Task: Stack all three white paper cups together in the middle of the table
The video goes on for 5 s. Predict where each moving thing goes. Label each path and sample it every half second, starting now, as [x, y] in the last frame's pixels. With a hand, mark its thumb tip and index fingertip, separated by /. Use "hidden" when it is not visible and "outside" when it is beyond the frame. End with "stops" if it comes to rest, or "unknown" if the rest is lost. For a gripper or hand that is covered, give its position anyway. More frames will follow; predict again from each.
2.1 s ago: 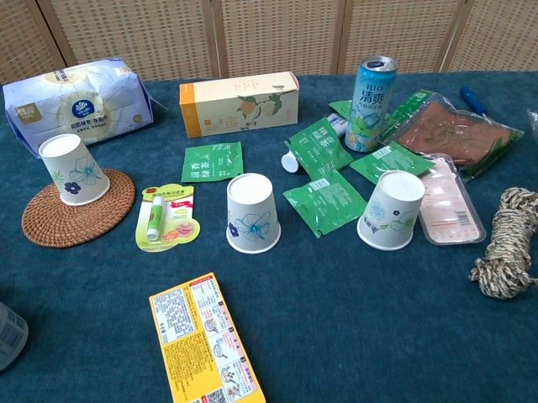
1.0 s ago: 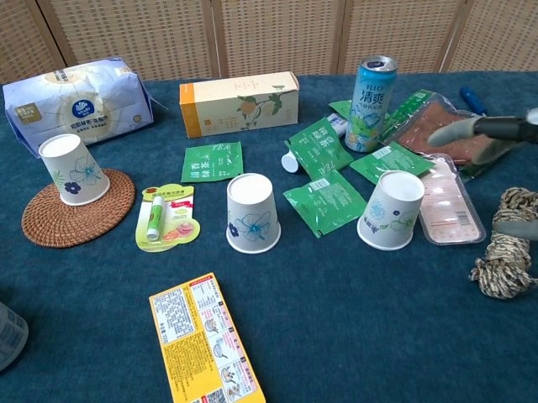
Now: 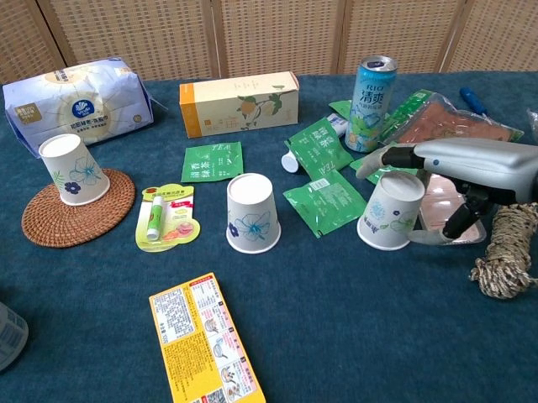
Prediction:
white floral paper cup: [391, 211] [394, 213] [394, 210] [353, 159] [265, 147] [251, 156] [254, 156] [253, 160] [246, 165] [246, 176] [250, 194]
right robot hand: [409, 236]/[358, 175] [406, 228]/[366, 192] [402, 216]/[368, 195] [360, 164]/[323, 143] [269, 152]/[232, 132] [250, 161]/[217, 142] [253, 162]/[218, 136] [254, 168]/[210, 129] [254, 170]/[209, 138] [250, 182]/[202, 148] [244, 181]/[189, 132]

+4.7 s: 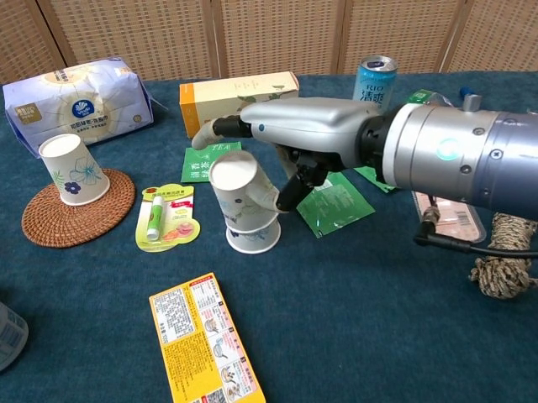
white floral paper cup: [243, 192] [253, 195] [254, 195] [254, 195] [254, 195] [254, 202] stops
right robot hand: [248, 190]/[195, 147] [242, 176]/[186, 125] [284, 169]/[229, 123] [326, 180]/[273, 141] [318, 206]/[268, 171] [321, 186]/[266, 137] [399, 140]/[352, 60] outside outside outside outside

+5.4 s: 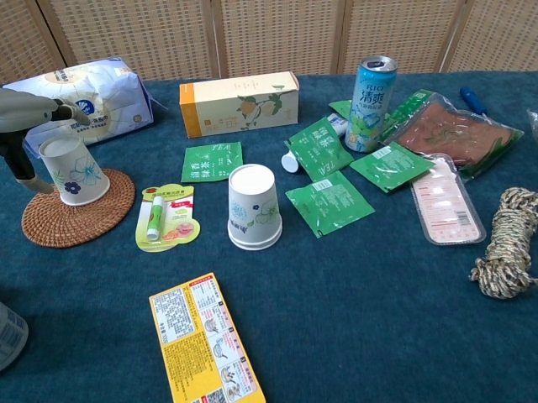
white floral paper cup: [74, 170] [73, 171] [75, 169] [80, 165] [90, 147] [115, 124] [171, 129] [227, 146] [244, 157] [249, 183] [253, 197]
left robot hand: [52, 190]/[87, 123] [57, 187]/[79, 142] [61, 182]/[80, 142] [65, 177]/[83, 138] [73, 160]/[89, 116] [97, 138]/[111, 86] [151, 143]/[168, 85] [207, 160]/[225, 101] [225, 171]/[244, 114] [221, 177]/[248, 118] [151, 154]/[189, 74]

